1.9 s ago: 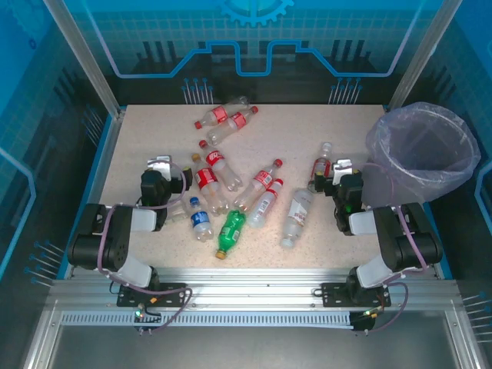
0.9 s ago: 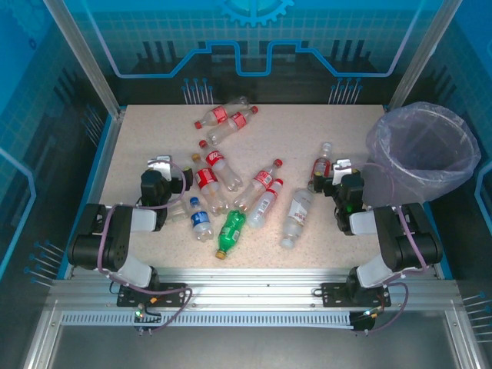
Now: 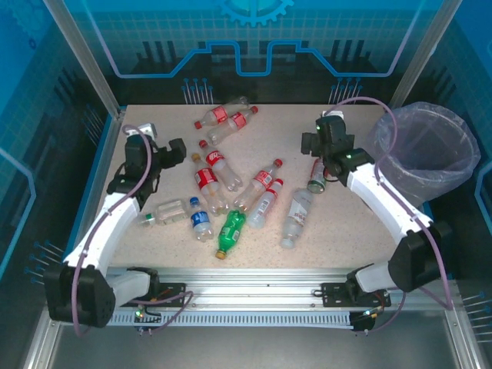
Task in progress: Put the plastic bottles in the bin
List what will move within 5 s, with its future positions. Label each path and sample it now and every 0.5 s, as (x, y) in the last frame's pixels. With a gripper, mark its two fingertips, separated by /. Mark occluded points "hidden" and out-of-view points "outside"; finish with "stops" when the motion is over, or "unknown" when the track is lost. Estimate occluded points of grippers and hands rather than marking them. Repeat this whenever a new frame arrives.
gray bin with plastic liner: (417, 158) (417, 158) (417, 158) (417, 158) (417, 158) (417, 158) (417, 158) (413, 150) (394, 141) (352, 137) (349, 135)
red-label bottle with white cap: (321, 168) (321, 168) (315, 166) (332, 144) (348, 122) (370, 108) (411, 123) (402, 135) (384, 137) (344, 135) (354, 119)
robot's left gripper: (148, 148)/(176, 140) (170, 156)/(195, 146) (171, 156)/(196, 146) (172, 157)/(196, 147) (176, 156)/(200, 146) (184, 154)/(205, 142) (184, 153)/(205, 142) (184, 156)/(206, 145) stops
robot's right gripper: (312, 136)/(341, 139) (313, 164)/(337, 167) (305, 172)/(325, 175) (307, 170)/(321, 172) (304, 123)/(320, 123) (377, 108)/(395, 110) (413, 134)/(430, 139) (394, 147)/(409, 153) (368, 151)/(381, 156) (330, 150)/(343, 153) (348, 125)/(364, 127)

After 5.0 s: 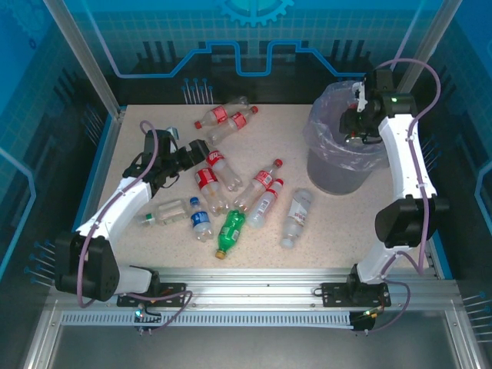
red-label bottle with white cap: (354, 118) (349, 117) (346, 137) hidden hidden hidden hidden hidden hidden hidden hidden
clear bottle with white label: (297, 217) (297, 217) (297, 217) (297, 217) (297, 217) (297, 217) (297, 217) (298, 216) (302, 209) (290, 159) (347, 116)
robot's left gripper: (182, 157)/(204, 146) (177, 159)/(201, 149) (173, 168)/(198, 160) (170, 177)/(196, 171) (168, 183)/(194, 174) (171, 176)/(197, 167) (175, 162)/(200, 154) (176, 162)/(201, 154) (177, 164)/(202, 155) (177, 154)/(202, 146) (175, 158)/(201, 150)
robot's right gripper: (347, 125)/(364, 128) (343, 133)/(359, 133) (333, 146)/(360, 145) (345, 120)/(376, 119) (314, 127)/(346, 124) (292, 210)/(318, 209) (287, 216)/(313, 219) (288, 219)/(308, 221) (291, 215)/(310, 216) (275, 170)/(294, 165) (339, 104)/(361, 103)

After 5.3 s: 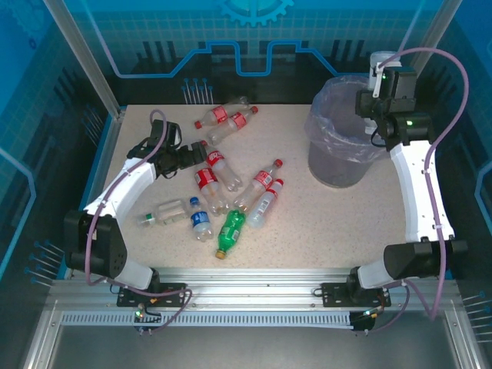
clear bottle with white label: (378, 92) (367, 98) (360, 108) (360, 111) hidden hidden hidden hidden hidden hidden hidden
clear bottle with green neck band: (165, 213) (165, 213) (165, 213) (165, 213) (165, 213) (165, 213) (165, 213) (164, 209) (163, 200) (164, 189) (168, 177)
robot's left gripper: (174, 160)/(200, 152) (174, 162)/(200, 155) (174, 164)/(199, 156) (171, 172)/(197, 164) (170, 173)/(196, 166) (156, 185)/(180, 171) (155, 212)/(162, 184) (168, 215)/(168, 192) (169, 205)/(169, 190) (168, 181)/(177, 167) (160, 177)/(183, 166)
robot's right gripper: (367, 94)/(389, 95) (357, 101)/(376, 102) (351, 113)/(369, 114) (348, 115)/(372, 116) (350, 107)/(377, 109) (337, 101)/(366, 100) (323, 113)/(351, 112) (320, 115)/(347, 114) (318, 122)/(345, 120) (308, 126)/(334, 124) (279, 140)/(304, 136)

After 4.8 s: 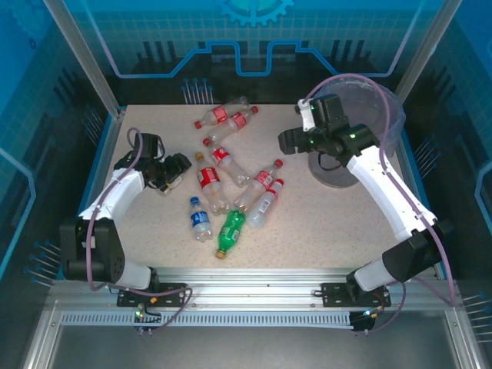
clear bottle with green neck band: (166, 178) (171, 175) (171, 175) (172, 175) (175, 165) (182, 143) (220, 140) (232, 143) (242, 127) (272, 123) (309, 122)
robot's left gripper: (171, 176)/(186, 164) (149, 163)/(176, 159) (152, 181)/(170, 161) (159, 179)/(165, 156) (162, 178)/(164, 162) (163, 142)/(171, 128) (221, 127)/(227, 117) (230, 130)/(235, 120) (225, 127)/(231, 111) (200, 94)/(217, 85) (199, 97)/(218, 95)
robot's right gripper: (285, 137)/(310, 132) (278, 139)/(302, 135) (278, 139)/(303, 135) (282, 141)/(307, 136) (284, 142)/(309, 138) (265, 145)/(288, 141) (236, 151)/(253, 148) (234, 147)/(240, 147) (239, 140)/(246, 139) (333, 96)/(343, 96) (353, 108)/(363, 109)

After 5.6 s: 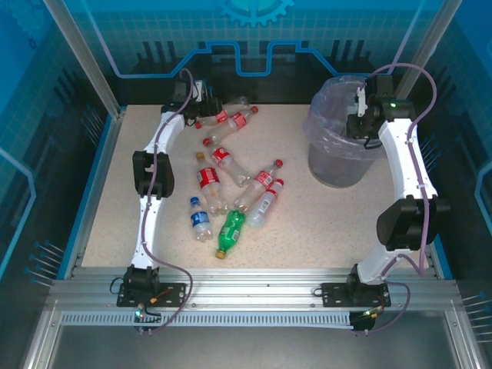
cola bottle with red cap: (223, 112) (225, 113) (230, 114) (230, 116) (232, 117) (232, 117) (236, 117) (235, 119) (229, 111) (232, 114) (248, 129)
cola bottle with red cap: (231, 126) (231, 126) (234, 128) (240, 133) (250, 142) (257, 149) (261, 152) (263, 153) (266, 156) stops
robot's left gripper: (199, 105)/(218, 103) (201, 111)/(220, 110) (209, 117)/(225, 120) (209, 119)/(222, 121) (205, 104)/(225, 109) (214, 122)/(232, 127) (220, 123)/(233, 127) (220, 123)/(231, 127) (211, 113)/(222, 116) (218, 134)/(229, 135) (234, 146)/(243, 147)
robot's right gripper: (355, 129)/(365, 129) (346, 126)/(367, 127) (348, 119)/(369, 122) (345, 121)/(366, 125) (343, 119)/(364, 123) (343, 124)/(363, 129) (343, 126)/(363, 130) (344, 125)/(364, 130) (325, 115)/(345, 120) (265, 104)/(287, 108) (252, 105)/(268, 111)

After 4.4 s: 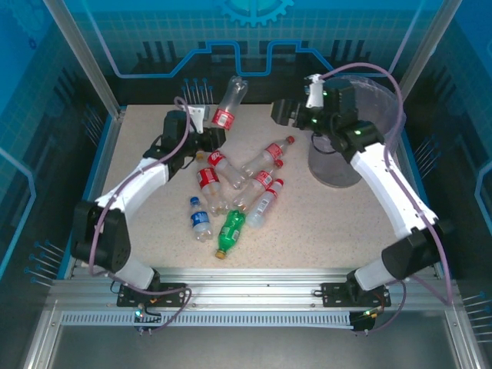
cola bottle with red cap: (228, 110) (248, 129) (248, 127) (278, 95) (343, 95) (360, 115) (351, 126) hidden hidden hidden hidden
robot's left gripper: (212, 128)/(223, 128) (234, 146)/(243, 147) (233, 144)/(246, 145) (235, 139)/(254, 144) (241, 132)/(263, 136) (253, 135)/(274, 143) (259, 144)/(278, 153) (260, 148)/(278, 156) (259, 151)/(275, 160) (261, 157)/(273, 164) (262, 146)/(275, 152)
robot's right gripper: (275, 104)/(296, 109) (251, 105)/(271, 112) (254, 102)/(265, 107) (274, 71)/(289, 72) (373, 52)/(395, 54) (365, 90)/(383, 90) (345, 112)/(362, 112) (339, 111)/(364, 111) (343, 100)/(375, 102) (344, 120)/(376, 124) (334, 126)/(364, 132)

